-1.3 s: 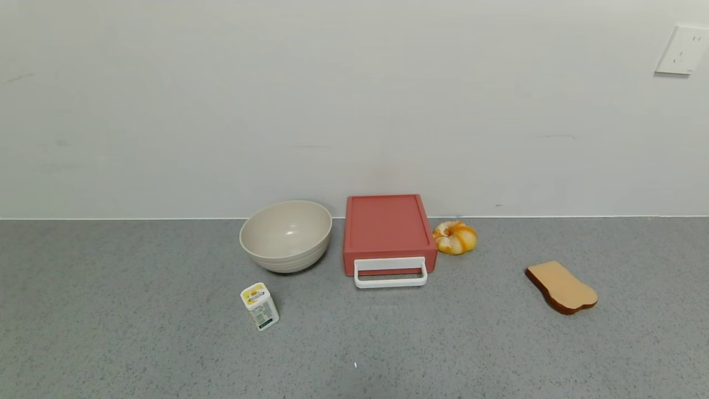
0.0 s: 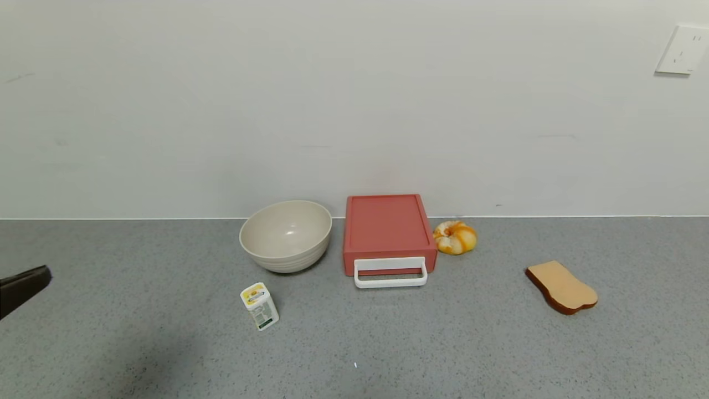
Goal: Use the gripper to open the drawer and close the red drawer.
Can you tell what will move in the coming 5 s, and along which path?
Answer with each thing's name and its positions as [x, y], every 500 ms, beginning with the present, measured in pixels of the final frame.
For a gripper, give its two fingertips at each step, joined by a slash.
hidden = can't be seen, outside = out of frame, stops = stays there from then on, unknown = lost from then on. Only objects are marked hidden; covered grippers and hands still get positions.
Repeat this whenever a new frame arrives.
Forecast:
robot's left gripper: outside/[67, 277] [108, 250]/[169, 277] [209, 243]/[251, 278] [269, 247]/[309, 279] [302, 248]/[337, 271] [320, 259]/[322, 261] [320, 258]/[322, 259] [324, 257]/[326, 258] [350, 259]/[352, 261] [380, 262]/[383, 263] [396, 262]/[399, 262]

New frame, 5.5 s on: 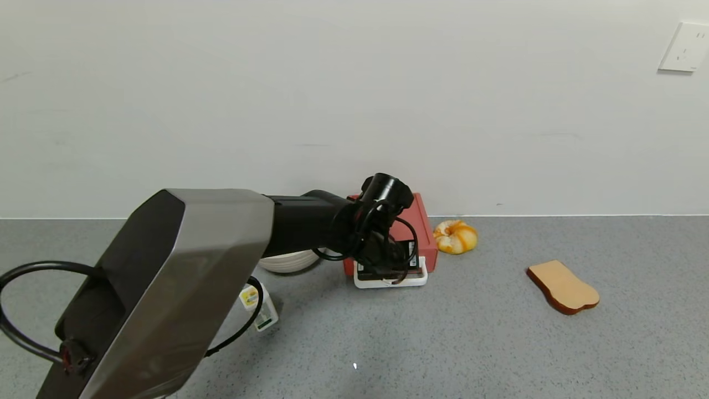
red drawer with white handle: [389, 241] [389, 241] [389, 241] [389, 241] [389, 244] [389, 250] [389, 256] [389, 263] [390, 271] [390, 279] [392, 289]
robot's left gripper: [402, 271]/[405, 271] [403, 272]/[406, 272] [404, 273]/[407, 273] [405, 275]/[407, 275] [404, 283]/[407, 282] [404, 293]/[406, 293] [401, 306]/[404, 306] [400, 321]/[403, 320] [404, 330]/[407, 330] [403, 345]/[406, 344] [405, 354]/[408, 353]

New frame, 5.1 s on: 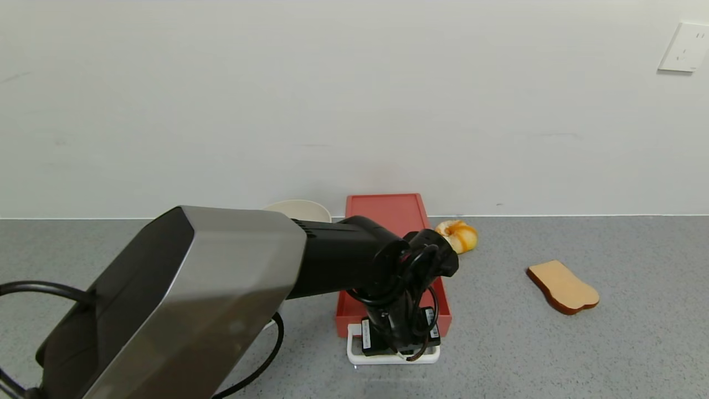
red drawer with white handle: [392, 293] [394, 299] [395, 308] stops
robot's left gripper: [405, 356]/[408, 356] [408, 364]/[411, 364] [409, 374]/[412, 373] [410, 350]/[414, 350] [390, 310]/[394, 312] [348, 296]/[350, 298] [340, 294]/[341, 296] [360, 316]/[363, 319] [383, 338]/[386, 339] [386, 344]/[390, 344] [392, 354]/[395, 354]

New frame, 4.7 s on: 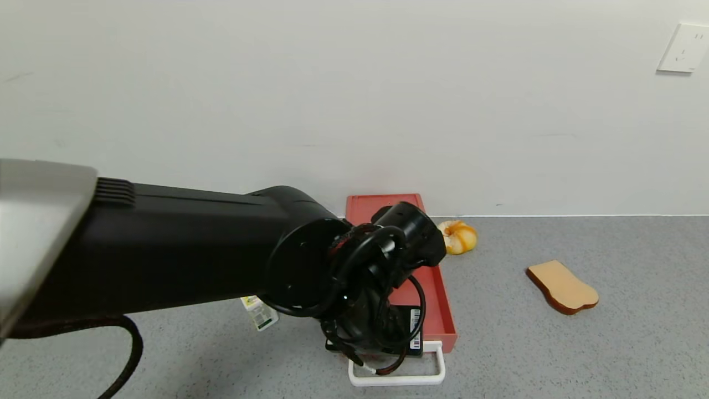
red drawer with white handle: [395, 308] [395, 308] [395, 308] [395, 308] [395, 308] [395, 306] [395, 304] [395, 296] [394, 287] [393, 276] [391, 266]
robot's left gripper: [388, 351]/[392, 351] [394, 360]/[397, 360] [392, 366]/[396, 366] [385, 362]/[388, 361] [384, 361]/[388, 360] [386, 353]/[389, 353] [388, 342]/[391, 342] [388, 332]/[391, 332] [386, 317]/[389, 317] [384, 304]/[387, 304] [383, 293]/[385, 293]

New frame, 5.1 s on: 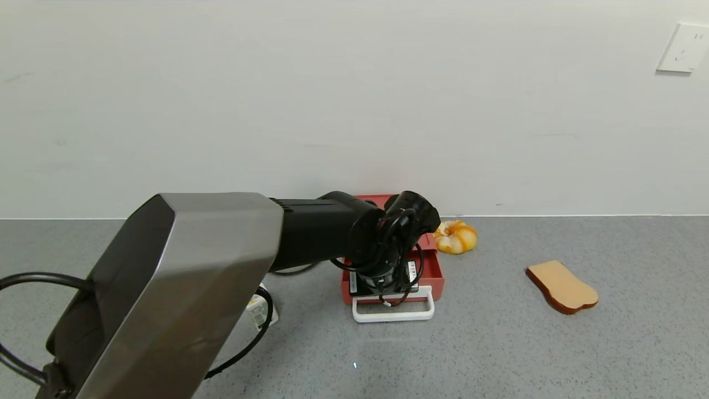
red drawer with white handle: [391, 264] [390, 255] [390, 247] [389, 242] stops
robot's left gripper: [383, 290]/[386, 290] [383, 279]/[386, 279] [383, 270]/[385, 270] [381, 263]/[384, 263] [381, 261]/[383, 261] [381, 260]/[383, 260] [374, 270]/[377, 270] [356, 270]/[359, 270] [343, 259]/[346, 259] [329, 244]/[333, 245] [296, 236]/[312, 239]

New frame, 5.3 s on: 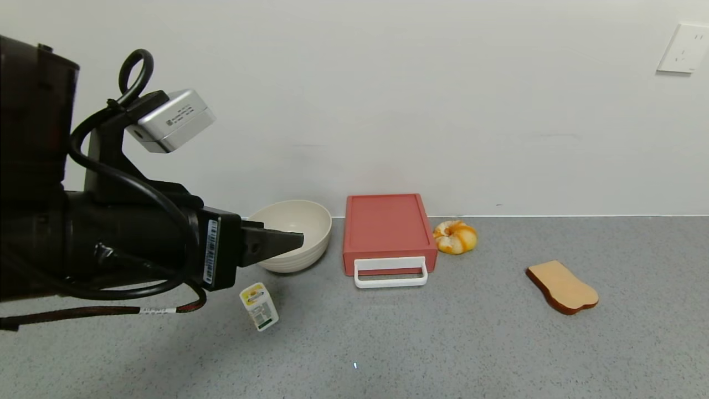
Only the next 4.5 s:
robot's left gripper: [268, 235]/[305, 245] [238, 226]/[287, 251] [167, 221]/[222, 245] [61, 216]/[130, 230] outside/[21, 248] outside outside outside outside outside

